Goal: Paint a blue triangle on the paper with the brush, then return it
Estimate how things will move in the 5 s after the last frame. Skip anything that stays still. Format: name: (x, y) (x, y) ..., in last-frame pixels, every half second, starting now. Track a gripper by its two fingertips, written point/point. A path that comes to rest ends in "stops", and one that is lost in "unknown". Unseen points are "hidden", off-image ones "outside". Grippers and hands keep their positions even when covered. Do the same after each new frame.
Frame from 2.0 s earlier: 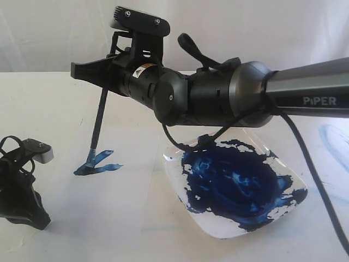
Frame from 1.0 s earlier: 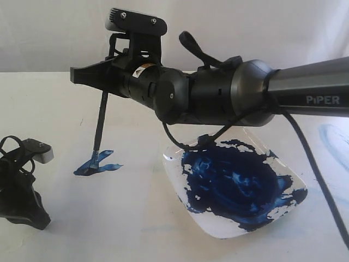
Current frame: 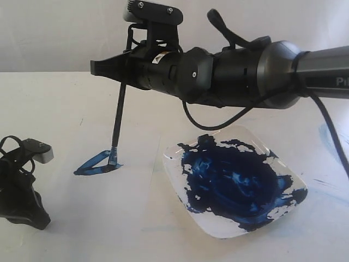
black-handled paintbrush: (121, 98) (129, 95) (131, 94) (130, 86) (129, 76) (131, 67) (141, 75) (137, 91) (129, 85) (127, 97) (130, 99)
robot's right gripper: (119, 66)/(125, 66) (128, 63)/(133, 63) (128, 63)/(134, 63) (132, 58)/(138, 58) (132, 21)/(139, 21) (133, 19)/(140, 21) (150, 33)/(157, 35) (144, 52)/(150, 54) (139, 47)/(145, 49) (134, 60)/(140, 61) (137, 65)/(143, 66)

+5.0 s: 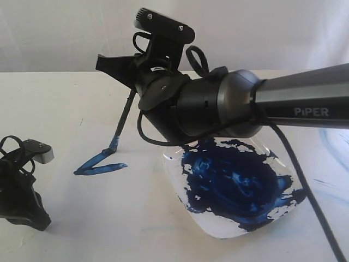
black-handled paintbrush: (130, 99) (136, 99) (145, 99) (160, 101) (166, 101) (158, 92) (128, 70) (112, 70) (111, 88) (119, 91) (118, 89)
robot's right gripper: (137, 65)/(143, 66) (144, 67)/(150, 68) (153, 68)/(159, 70) (172, 65)/(178, 67) (178, 66)/(184, 68) (182, 62)/(188, 63) (126, 19)/(134, 19) (124, 18)/(130, 16) (98, 54)/(103, 52) (109, 59)/(114, 57) (106, 55)/(111, 54)

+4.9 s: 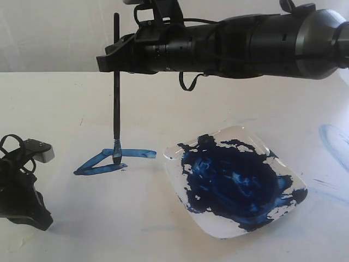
black-handled paintbrush: (117, 89) (121, 91) (126, 92) (132, 92) (143, 87) (134, 84) (128, 86) (128, 96) (126, 92) (132, 96) (143, 93)
robot's right gripper: (107, 55)/(112, 54) (108, 61)/(113, 60) (116, 60)/(121, 59) (123, 59)/(128, 58) (134, 55)/(140, 54) (137, 45)/(142, 45) (120, 52)/(126, 51) (120, 60)/(126, 59) (118, 59)/(123, 59) (125, 63)/(130, 62) (137, 60)/(143, 60)

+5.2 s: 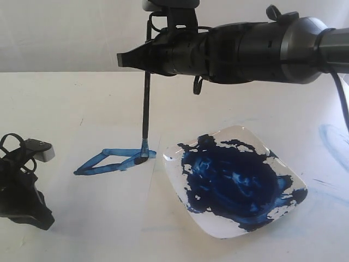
black-handled paintbrush: (147, 91) (159, 87) (158, 67) (188, 68) (219, 68) (249, 69) (250, 103) (252, 136) (249, 145) (249, 146) (249, 149)
robot's left gripper: (49, 225)/(50, 226) (49, 225)/(50, 226) (49, 225)/(50, 226) (48, 188)/(50, 189) outside outside stops
robot's right gripper: (142, 59)/(147, 58) (153, 54)/(159, 54) (152, 26)/(158, 25) outside outside (282, 1)/(287, 5) (277, 77)/(281, 81) (280, 108)/(283, 113) (276, 120)/(279, 124) (280, 118)/(283, 123) (282, 121)/(287, 130)

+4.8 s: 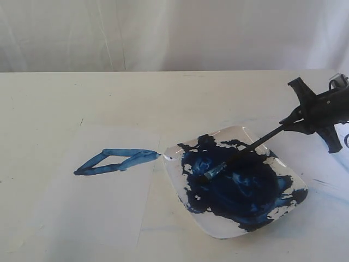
robot's right gripper: (282, 124)/(285, 128) (279, 117)/(289, 134) (290, 97)/(306, 113) outside outside (342, 53)/(342, 53) stops

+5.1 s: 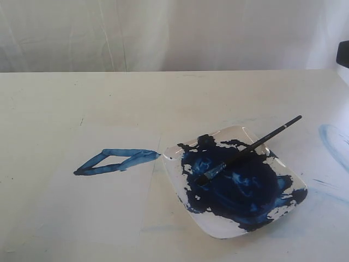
robot's right gripper: (342, 52)/(342, 52) (342, 52)/(342, 52) (342, 52)/(342, 52) (337, 54)/(337, 54) outside outside outside outside outside outside outside

